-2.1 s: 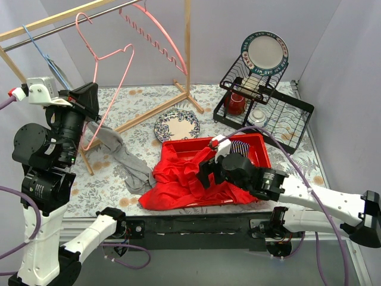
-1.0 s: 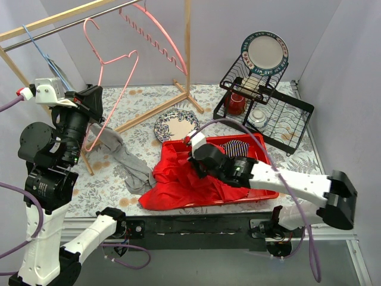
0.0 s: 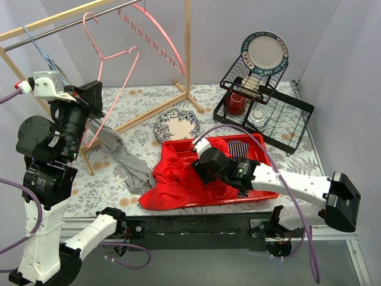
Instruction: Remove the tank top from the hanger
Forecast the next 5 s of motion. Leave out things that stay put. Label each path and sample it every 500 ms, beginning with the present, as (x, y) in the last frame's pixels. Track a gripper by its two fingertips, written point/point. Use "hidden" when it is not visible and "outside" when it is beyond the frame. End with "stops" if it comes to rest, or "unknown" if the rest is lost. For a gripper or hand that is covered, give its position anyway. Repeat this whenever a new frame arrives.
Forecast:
pink wire hanger: (111, 80) (112, 81) (112, 81) (113, 83) (114, 84) (115, 83) (114, 82) (116, 83) (122, 82) (111, 65) (105, 52)
red tank top: (191, 177) (191, 177) (191, 178) (191, 178) (193, 177) (201, 173) (207, 169) (210, 173) stops
robot's left gripper: (99, 81)/(100, 81) (100, 82)/(101, 82) (99, 83)/(101, 82) (101, 85)/(102, 85) (103, 84)/(104, 84) (104, 84)/(106, 84) (103, 83)/(105, 83) (104, 83)/(106, 83) (114, 85)/(115, 84) (108, 66)/(109, 66) (101, 52)/(102, 52)
robot's right gripper: (200, 173)/(210, 164) (170, 179)/(178, 166) (168, 177)/(173, 168) (173, 171)/(173, 171) (189, 153)/(189, 153) (223, 143)/(223, 143) (246, 135)/(246, 135) (229, 159)/(229, 159) (209, 162)/(227, 153) (213, 152)/(232, 143) (213, 153)/(231, 143)

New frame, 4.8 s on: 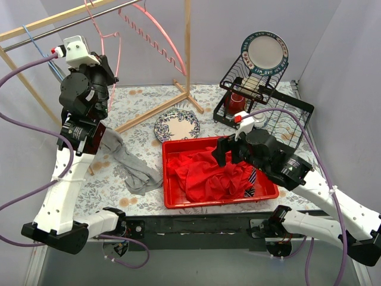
pink wire hanger: (105, 55) (105, 47) (111, 51) (111, 52) (112, 52) (115, 51) stops
blue wire hanger: (58, 73) (58, 73) (58, 73) (58, 73) (60, 75) (63, 71) (61, 67) (66, 70) (69, 73) (81, 83) (92, 102)
gray tank top: (115, 147) (115, 147) (115, 147) (115, 147) (116, 145) (114, 138) (111, 130) (112, 129) (112, 128) (116, 134) (121, 140)
robot's left gripper: (102, 56)/(104, 56) (106, 50)/(107, 50) (92, 59)/(120, 53) (61, 64)/(87, 54) (48, 69)/(59, 64) (58, 63)/(60, 62) (58, 57)/(59, 56) (63, 58)/(65, 57) (68, 60)/(70, 60) (76, 70)/(77, 69) (85, 87)/(86, 87)
robot's right gripper: (213, 152)/(232, 143) (214, 152)/(232, 142) (211, 155)/(228, 145) (209, 157)/(226, 146) (211, 157)/(227, 145) (213, 158)/(229, 145) (212, 158)/(228, 145) (206, 155)/(221, 142) (204, 154)/(219, 140) (200, 153)/(214, 139) (191, 146)/(204, 132)

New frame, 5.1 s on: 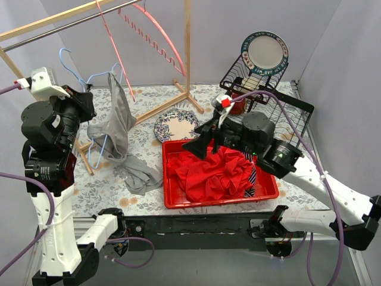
pink wire hanger: (115, 51) (118, 45) (115, 43) (120, 44) stops
blue wire hanger: (95, 107) (117, 120) (121, 122) (119, 117) (117, 112) (118, 112) (117, 110) (125, 125) (129, 136) stops
gray tank top: (123, 142) (132, 149) (133, 150) (134, 150) (132, 150) (132, 151) (132, 151) (136, 156) (143, 157) stops
robot's left gripper: (90, 93)/(91, 92) (110, 105)/(111, 105) (114, 107)/(115, 107) (113, 104)/(115, 104) (109, 97)/(110, 97) (110, 99)/(111, 98) (109, 96)/(110, 95) (117, 112)/(118, 112) (126, 125)/(127, 125) (128, 125)/(129, 125) (127, 121)/(128, 121)
robot's right gripper: (182, 145)/(194, 130) (132, 151)/(139, 126) (114, 148)/(120, 122) (109, 142)/(109, 142) (104, 164)/(104, 164) (99, 158)/(99, 158) (103, 176)/(103, 176) (136, 167)/(136, 167) (159, 137)/(159, 137) (161, 138)/(174, 124) (157, 139)/(166, 130)

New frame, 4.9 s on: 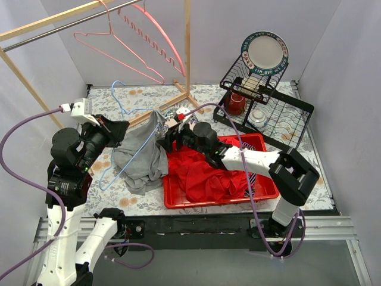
blue wire hanger: (128, 134) (128, 131) (127, 130) (126, 134) (121, 137) (114, 134) (115, 134) (115, 133) stops
gray tank top: (141, 155) (141, 153) (141, 152) (146, 148) (159, 137) (174, 119) (197, 155) (200, 169) (201, 169) (195, 169) (190, 170)
robot's left gripper: (127, 121)/(128, 121) (123, 118)/(124, 118) (122, 117)/(123, 117) (119, 120)/(120, 120) (114, 123)/(115, 123) (107, 121)/(108, 121) (109, 120)/(111, 120) (109, 120)/(110, 120) stops
robot's right gripper: (157, 140)/(168, 129) (146, 135)/(156, 125) (145, 134)/(153, 129) (159, 113)/(159, 113) (172, 95)/(172, 95) (184, 71)/(184, 71) (211, 116)/(211, 116) (214, 163)/(221, 160) (202, 149)/(216, 142) (179, 171)/(191, 160) (170, 174)/(177, 163)

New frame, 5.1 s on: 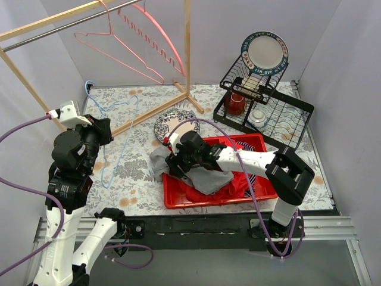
blue wire hanger: (113, 131) (113, 132) (112, 131) (99, 110) (79, 92) (71, 79) (64, 66) (69, 67) (73, 65) (71, 69) (69, 69)
gray tank top: (190, 170) (190, 170) (199, 172) (207, 180) (204, 181) stops
robot's left gripper: (106, 119)/(108, 118) (107, 119)/(108, 119) (106, 118)/(107, 118) (94, 99)/(95, 98) (71, 83)/(73, 82) (62, 70)/(63, 69) (54, 56)/(56, 55) (55, 69)/(83, 57) (86, 107)/(109, 95) (111, 135)/(131, 127) (150, 140)/(160, 144)
robot's right gripper: (170, 173)/(176, 163) (172, 168)/(172, 168) (194, 163)/(194, 163) (205, 179)/(209, 175) (199, 167)/(214, 152) (203, 164)/(218, 149) (206, 165)/(222, 150) (207, 165)/(222, 151) (205, 163)/(222, 152) (210, 156)/(228, 148) (216, 153)/(234, 150)

